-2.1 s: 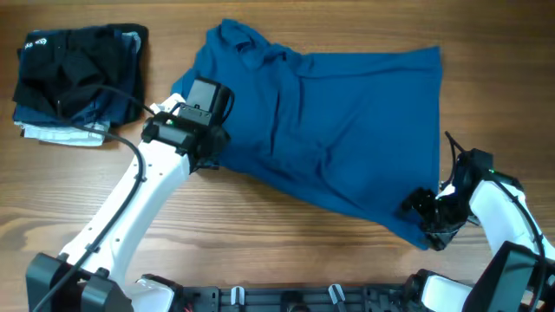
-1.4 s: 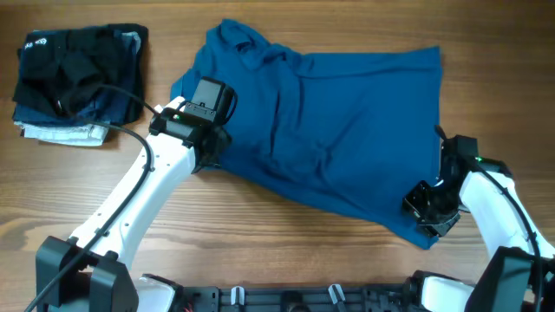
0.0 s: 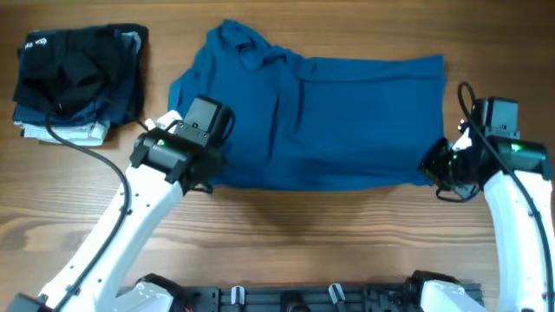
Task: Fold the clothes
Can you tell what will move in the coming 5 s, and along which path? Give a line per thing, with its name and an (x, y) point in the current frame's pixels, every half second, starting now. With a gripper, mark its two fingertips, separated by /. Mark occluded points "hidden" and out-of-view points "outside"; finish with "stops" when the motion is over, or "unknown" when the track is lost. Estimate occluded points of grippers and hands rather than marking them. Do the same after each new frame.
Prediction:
blue shirt: (317, 117) (316, 107) (314, 106) (315, 107) (315, 107) (315, 107) (314, 106) (313, 106) (313, 107) (313, 108) (312, 111)
robot's left gripper: (196, 162)/(196, 161) (213, 108)/(214, 107) (203, 110)/(233, 96) (208, 31)/(250, 23) (216, 47)/(251, 39) (224, 37)/(247, 31) (235, 40)/(236, 40) (217, 26)/(218, 26) (217, 27)/(218, 27) (216, 28)/(216, 28) (202, 50)/(203, 50)
robot's right gripper: (425, 169)/(426, 169) (422, 137)/(422, 137) (406, 125)/(434, 144) (417, 69)/(456, 85) (415, 79)/(452, 94) (412, 79)/(450, 95) (412, 79)/(450, 95) (405, 66)/(432, 78) (420, 68)/(443, 79) (430, 77)/(434, 79) (441, 57)/(455, 62)

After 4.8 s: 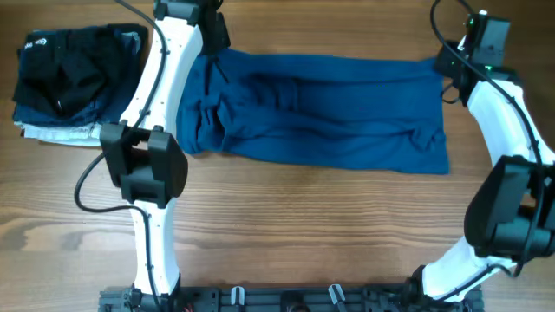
blue shirt: (312, 109) (311, 113) (311, 113) (310, 115) (307, 123) (305, 124) (305, 123) (307, 121) (309, 119) (295, 119) (285, 119)
robot's left gripper: (205, 45)/(205, 45) (205, 52)/(205, 52) (205, 52)/(205, 52) (205, 53)/(205, 53) (196, 86)/(196, 86) (173, 109)/(207, 105) (135, 80)/(178, 62) (134, 80)/(177, 61) (139, 80)/(181, 60) (139, 77)/(181, 58) (139, 75)/(181, 55)
robot's right gripper: (450, 57)/(455, 59) (424, 62)/(440, 69) (423, 72)/(431, 75) (448, 57)/(448, 57) (447, 106)/(447, 106) (439, 125)/(467, 146) (427, 134)/(458, 146) (416, 130)/(417, 130) (460, 125)/(461, 126) (355, 116)/(356, 116) (321, 126)/(336, 128)

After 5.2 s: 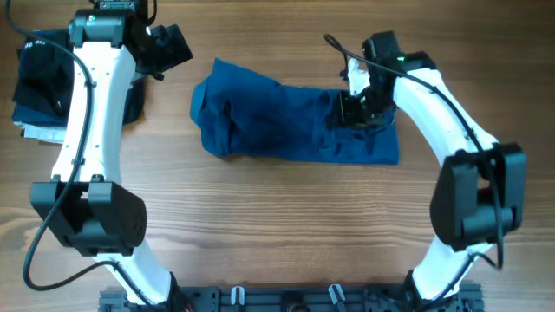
blue shirt: (285, 119) (285, 119) (285, 119) (285, 119) (285, 119) (286, 119) (288, 120) (309, 124) (335, 127) (344, 123) (343, 122)
robot's left gripper: (139, 75)/(181, 55) (139, 75)/(181, 55) (139, 75)/(181, 55) (139, 75)/(181, 56) (162, 105)/(201, 95) (185, 100)/(211, 98) (210, 113)/(210, 113) (249, 80)/(249, 80) (373, 90)/(373, 90) (422, 115)/(424, 116) (390, 79)/(427, 93)
robot's right gripper: (330, 123)/(346, 124) (330, 135)/(349, 135) (334, 118)/(346, 118) (312, 123)/(313, 123) (346, 94)/(366, 97) (349, 101)/(369, 104) (349, 102)/(369, 104) (369, 88)/(390, 94) (428, 52)/(448, 62) (455, 48)/(474, 59) (467, 51)/(488, 65)

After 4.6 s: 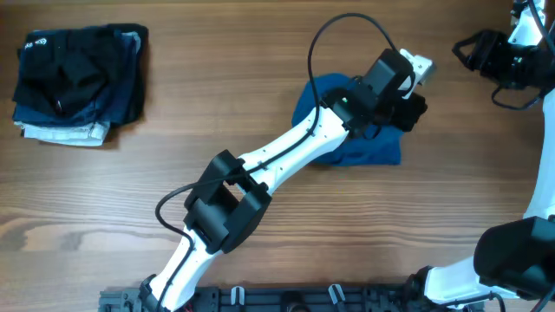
blue shirt: (345, 122) (342, 122) (341, 121) (342, 121) (347, 123) (354, 127) (358, 128) (362, 126) (369, 125) (369, 125) (334, 107)
robot's left gripper: (424, 108)/(427, 109) (364, 48)/(404, 58) (203, 37)/(245, 24) (202, 39)/(244, 26) (203, 41)/(244, 28) (203, 44)/(244, 30) (202, 44)/(244, 31) (201, 44)/(243, 31) (218, 50)/(261, 42) (348, 119)/(385, 137) (353, 128)/(353, 128)
robot's right gripper: (455, 48)/(474, 58) (463, 59)/(484, 75) (361, 145)/(378, 160) (361, 136)/(362, 136) (416, 151)/(416, 152) (418, 112)/(444, 135) (372, 101)/(383, 111) (413, 97)/(413, 97) (464, 92)/(488, 125) (473, 97)/(499, 130) (473, 97)/(500, 130)

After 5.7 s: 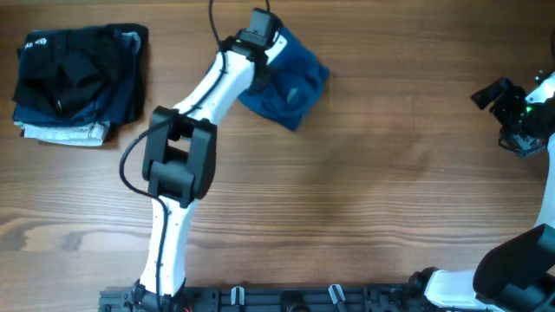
blue shirt: (273, 75) (264, 71) (263, 70) (263, 70) (259, 68) (238, 22) hidden (88, 5) (72, 14) (78, 28) (85, 42)
robot's left gripper: (243, 62)/(259, 76) (294, 63)/(326, 91) (302, 90)/(331, 114) (286, 87)/(312, 106) (287, 90)/(288, 90) (233, 17)/(234, 18) outside outside outside (56, 60)/(57, 61) (93, 61)/(123, 93)
robot's right gripper: (474, 96)/(501, 129) (476, 93)/(503, 125) (476, 89)/(502, 120) (477, 87)/(503, 119) (478, 86)/(504, 117) (478, 85)/(504, 117) (477, 85)/(503, 117) (476, 86)/(500, 119) (474, 87)/(496, 122) (472, 85)/(492, 120) (471, 84)/(491, 119)

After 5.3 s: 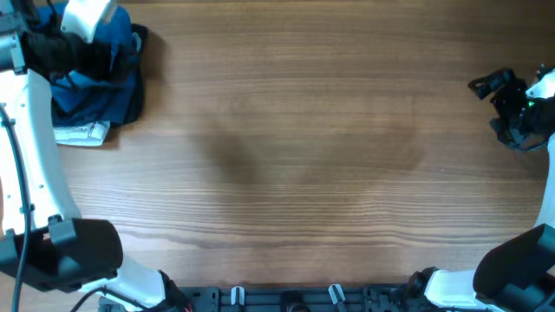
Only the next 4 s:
blue shirt: (88, 50) (87, 52) (81, 55) (77, 57) (73, 58) stops
robot's left gripper: (96, 32)/(140, 52) (54, 7)/outside (53, 66)/(87, 46) (24, 52)/(67, 28) (139, 26)/(185, 17) (150, 26)/(197, 18) stops
robot's right gripper: (471, 85)/(491, 119) (461, 83)/(482, 117) (456, 84)/(479, 115) (485, 68)/(528, 86) (427, 59)/(477, 44) (417, 51)/(464, 55) (444, 38)/(497, 50) (416, 135)/(471, 128) (390, 162)/(438, 153)

